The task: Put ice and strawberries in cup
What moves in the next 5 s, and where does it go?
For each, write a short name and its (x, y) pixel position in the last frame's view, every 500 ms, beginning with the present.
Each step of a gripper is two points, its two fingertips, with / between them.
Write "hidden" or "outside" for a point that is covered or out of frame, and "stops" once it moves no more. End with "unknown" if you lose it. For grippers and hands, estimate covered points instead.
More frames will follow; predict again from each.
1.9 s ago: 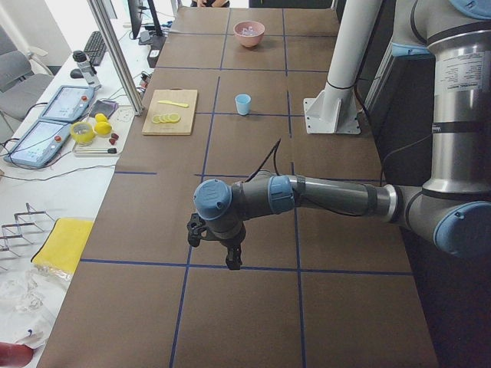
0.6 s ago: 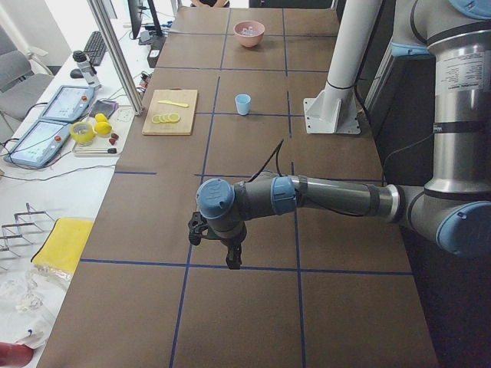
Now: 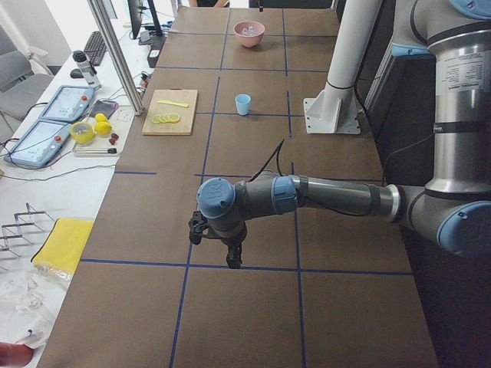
right gripper: (261, 11)/(262, 10) (257, 19)/(258, 18) (255, 23)/(256, 22) (254, 27)/(255, 25) stops

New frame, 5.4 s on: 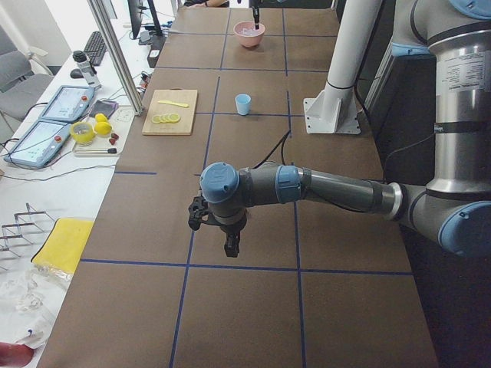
clear ice cube: (257, 29) (256, 62) (254, 75) (251, 85) (248, 96) hidden hidden hidden hidden hidden hidden
right gripper: (257, 29)/(258, 28) (256, 62)/(258, 61) (253, 75)/(256, 74) (250, 86)/(253, 84) (247, 96)/(250, 94) (245, 90)/(249, 87) (243, 79)/(249, 76) (246, 61)/(251, 58) (250, 43)/(254, 39) (250, 39)/(253, 36) (251, 36)/(253, 33)

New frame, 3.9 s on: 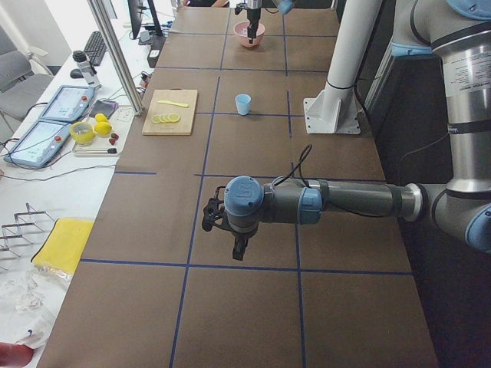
right gripper: (250, 44)/(254, 40) (250, 40)/(253, 37) (251, 37)/(253, 34) (251, 33)/(252, 31) (250, 34)/(252, 32) (250, 35)/(251, 32) (249, 35)/(250, 33) (250, 35)/(251, 33) (250, 35)/(251, 33) (250, 35)/(251, 33) (250, 31)/(251, 30)

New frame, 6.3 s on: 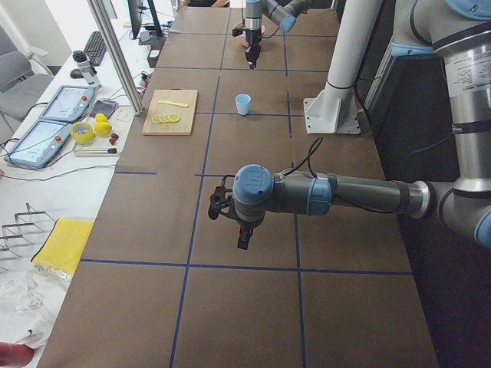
right gripper: (252, 69)/(254, 67) (247, 85)/(250, 83) (244, 95)/(247, 93) (243, 97)/(248, 93) (240, 91)/(248, 87) (241, 66)/(250, 61) (244, 49)/(250, 45) (246, 37)/(250, 34) (248, 29)/(250, 26) (245, 31)/(247, 28) (243, 31)/(246, 28)

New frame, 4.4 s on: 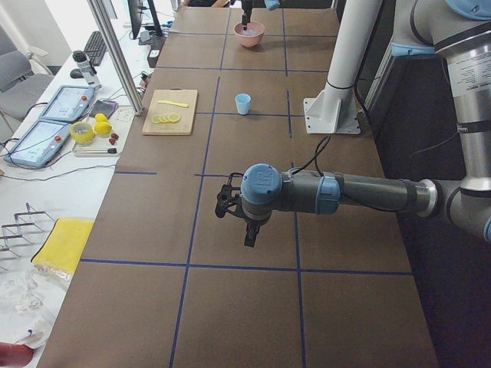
right gripper: (245, 31)/(247, 28) (243, 31)/(246, 28) (243, 33)/(246, 30) (244, 32)/(247, 29) (245, 28)/(248, 27) (246, 25)/(248, 24) (249, 31)/(251, 29) (247, 49)/(250, 47) (242, 72)/(245, 70) (238, 94)/(241, 91) (239, 95)/(244, 94)

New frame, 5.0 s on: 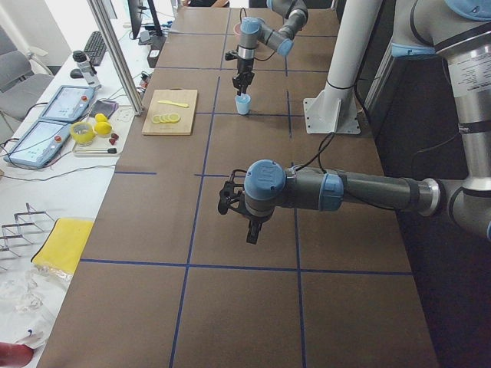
left gripper: (252, 243)/(253, 238) (249, 233)/(251, 229) (247, 223)/(248, 219) (245, 214)/(246, 209) (242, 216)/(243, 211) (239, 218)/(241, 213) (238, 219)/(240, 213) (240, 217)/(241, 212) (241, 216)/(242, 211) (243, 200)/(245, 196) (247, 162)/(248, 158)
right gripper: (239, 95)/(244, 94) (241, 79)/(248, 77) (243, 63)/(251, 60) (245, 47)/(255, 43) (250, 38)/(257, 34) (254, 30)/(259, 26) (256, 25)/(260, 21) stops

